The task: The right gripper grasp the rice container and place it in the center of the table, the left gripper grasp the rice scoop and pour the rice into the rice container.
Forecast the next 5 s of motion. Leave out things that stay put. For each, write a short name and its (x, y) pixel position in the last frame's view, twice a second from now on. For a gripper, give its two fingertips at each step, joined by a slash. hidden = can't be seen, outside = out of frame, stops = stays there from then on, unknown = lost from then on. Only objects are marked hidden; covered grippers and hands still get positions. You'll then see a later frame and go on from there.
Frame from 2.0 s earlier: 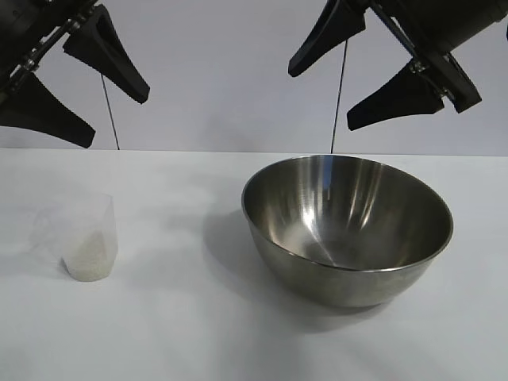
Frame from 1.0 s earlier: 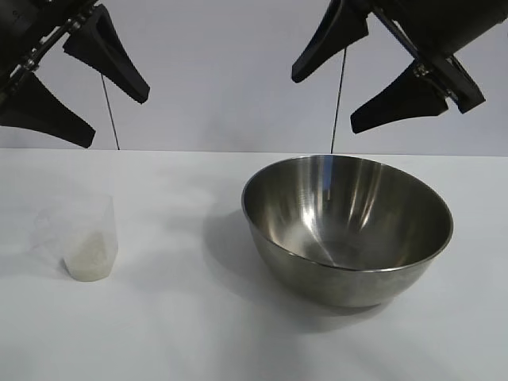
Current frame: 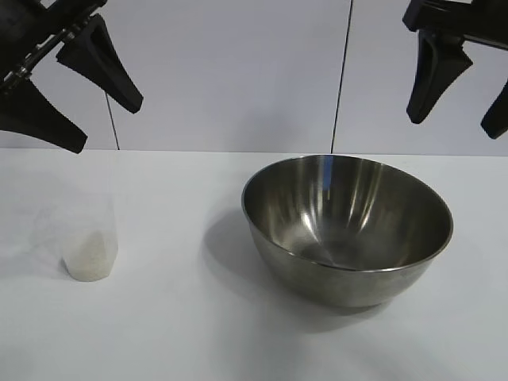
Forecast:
stainless steel bowl: (348, 229) (348, 229) (348, 229) (348, 229) (343, 229) (325, 230) (306, 230) (295, 232) (273, 217) (248, 225) (248, 235)
robot's right gripper: (413, 125)/(463, 136) (433, 168)/(479, 178) (412, 199)/(453, 209) (386, 224)/(422, 234) (391, 232)/(412, 238) (402, 237)/(402, 237) (385, 214)/(386, 215) (377, 212)/(378, 212) (357, 201)/(358, 201) (329, 209)/(331, 210) (333, 211)/(336, 213)

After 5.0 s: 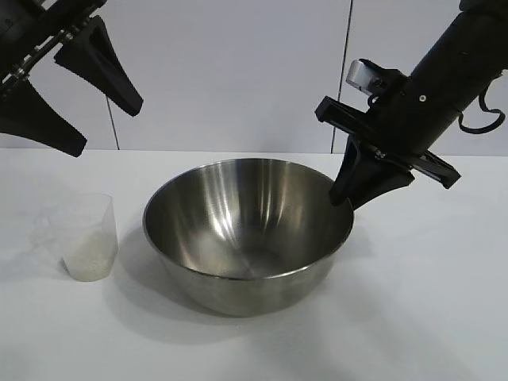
robot's left gripper: (109, 144)/(143, 118) (109, 144)/(143, 118) (109, 143)/(143, 117) (110, 143)/(143, 116) (103, 146)/(138, 123) (99, 154)/(133, 131) (71, 117)/(111, 99) (3, 75)/(48, 65) outside/(9, 143) outside/(5, 149) outside/(10, 169)
robot's right gripper: (331, 210)/(337, 213) (334, 214)/(367, 228) (383, 148)/(418, 163) (384, 118)/(420, 136) (384, 107)/(420, 126) (383, 105)/(418, 124) stops

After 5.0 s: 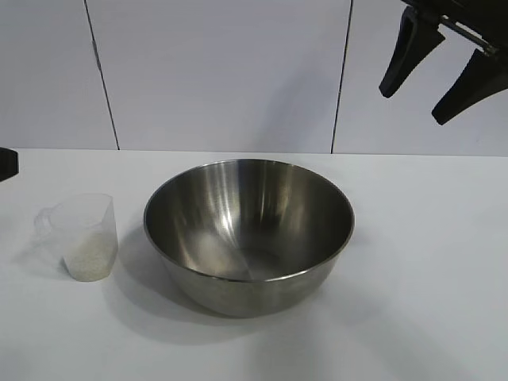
robot's left gripper: outside/(14, 172) outside/(34, 206) outside/(23, 302) (4, 257)/(45, 262) outside/(38, 252) outside/(38, 252) (2, 242)/(42, 244) (7, 232)/(47, 234) (8, 236)/(48, 239) (13, 272)/(52, 275) (24, 256)/(62, 258)

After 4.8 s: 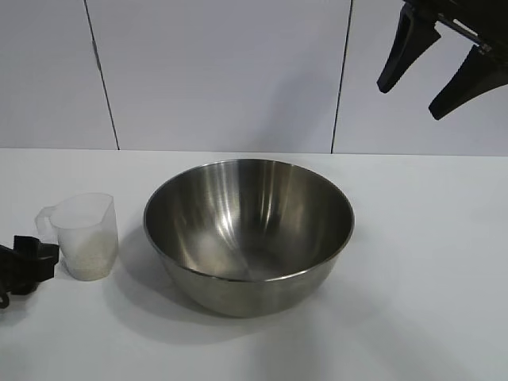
clear plastic rice scoop: (82, 235) (83, 235) (84, 235) (81, 235) (65, 234) (62, 223) (67, 229) (68, 206) (77, 177) (103, 153) (123, 137)
white rice: (90, 256) (91, 256) (91, 256) (88, 256) (74, 255) (71, 244) (76, 251) (76, 229) (82, 202) (107, 178) (124, 162)
robot's left gripper: (21, 261)/(59, 263) (26, 250)/(64, 251) (23, 240)/(61, 240) (25, 238)/(61, 237) (43, 238)/(44, 238) (50, 233)/(51, 233) (47, 231)/(47, 231) (58, 210)/(59, 210) (58, 179)/(58, 179) (98, 146)/(98, 146) (119, 126)/(120, 126)

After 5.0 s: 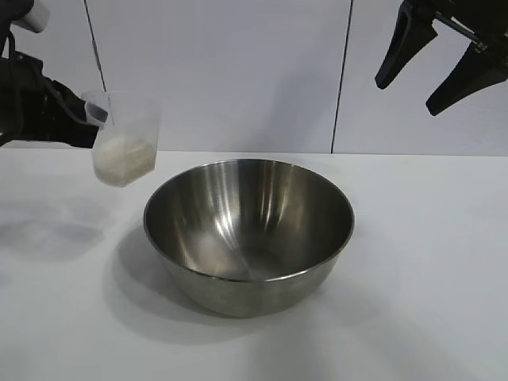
clear plastic rice scoop: (123, 137) (160, 128) (180, 134) (174, 118) (177, 128) (172, 129) (184, 114) (179, 113) (179, 105) (188, 105) (192, 112)
white rice: (124, 162) (160, 151) (176, 158) (166, 142) (166, 150) (161, 150) (177, 133) (176, 129) (176, 119) (185, 116) (189, 123)
robot's left gripper: (119, 126)/(120, 126) (157, 109)/(157, 109) (181, 114)/(181, 114) (172, 98)/(172, 99) (182, 103)/(182, 103) (179, 106)/(179, 106) (197, 86)/(197, 86) (201, 86)/(201, 86) (205, 71)/(205, 71) (207, 68)/(207, 69) (225, 77)/(225, 78)

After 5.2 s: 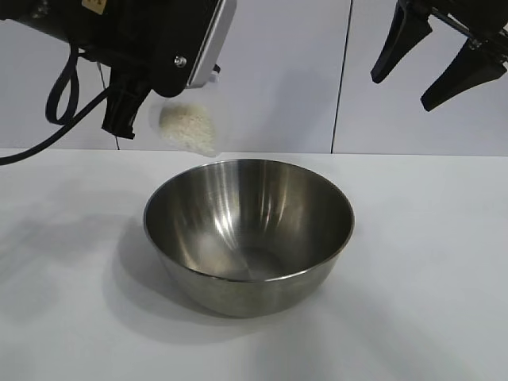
clear plastic rice scoop: (190, 115) (198, 91) (206, 67) (198, 71) (211, 64) (205, 57) (198, 53) (190, 64) (183, 86) (186, 74) (190, 70)
white rice: (187, 127) (194, 102) (201, 77) (196, 85) (216, 86) (222, 126) (232, 208) (240, 246) (244, 255) stops
robot's left gripper: (225, 77)/(225, 78) (228, 72)/(227, 72) (232, 26)/(232, 27) (210, 16)/(210, 17) outside outside outside outside (223, 16)/(223, 16) outside outside

